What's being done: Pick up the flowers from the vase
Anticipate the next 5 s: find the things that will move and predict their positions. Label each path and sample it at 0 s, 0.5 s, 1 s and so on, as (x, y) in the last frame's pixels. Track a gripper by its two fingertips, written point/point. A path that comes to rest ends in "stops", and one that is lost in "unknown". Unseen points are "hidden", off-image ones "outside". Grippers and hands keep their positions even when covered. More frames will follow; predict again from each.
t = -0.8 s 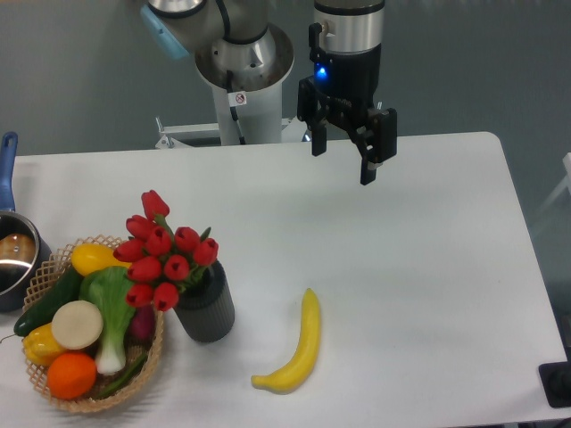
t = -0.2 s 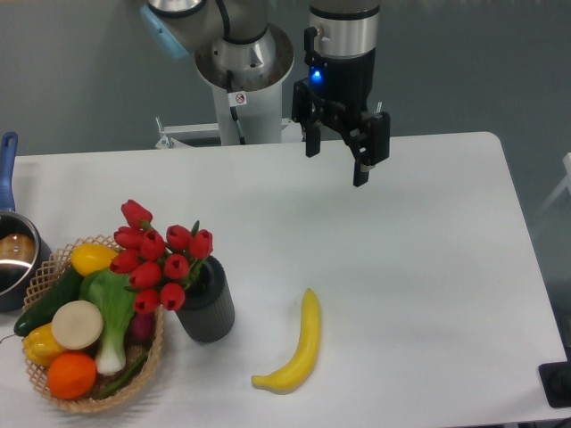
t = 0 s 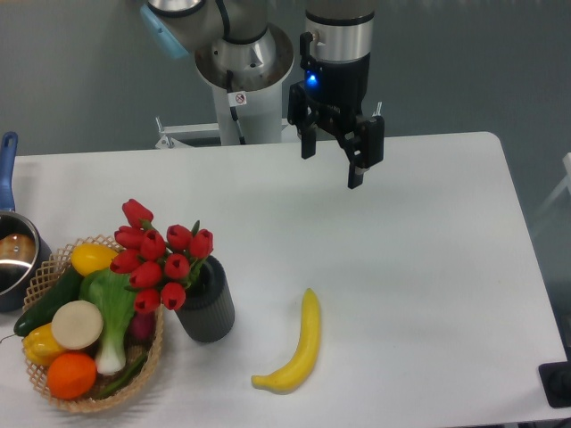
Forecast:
red tulip bouquet: (164, 261) (164, 261) (164, 261) (164, 261) (164, 261) (164, 261) (161, 263) (158, 264) (159, 262) (157, 256) (151, 236)
gripper: (351, 184)/(307, 157) (326, 211)/(279, 187) (264, 227)/(221, 197) (234, 256)/(192, 219) (223, 275)/(183, 235) (200, 285)/(164, 242) (188, 282)/(160, 247) (183, 277)/(166, 257) (182, 275)/(170, 260) (179, 269)/(169, 258) (174, 255)/(162, 241)

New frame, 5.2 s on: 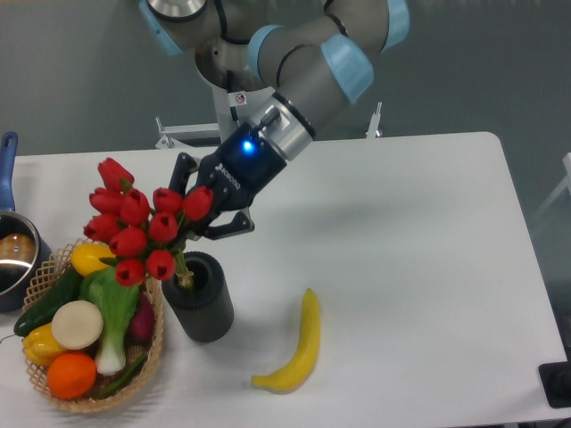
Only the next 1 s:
red tulip bouquet: (148, 227) (130, 183) (184, 163)
gripper: (171, 249)/(158, 234) (153, 207)/(138, 191) (208, 186)/(190, 171)

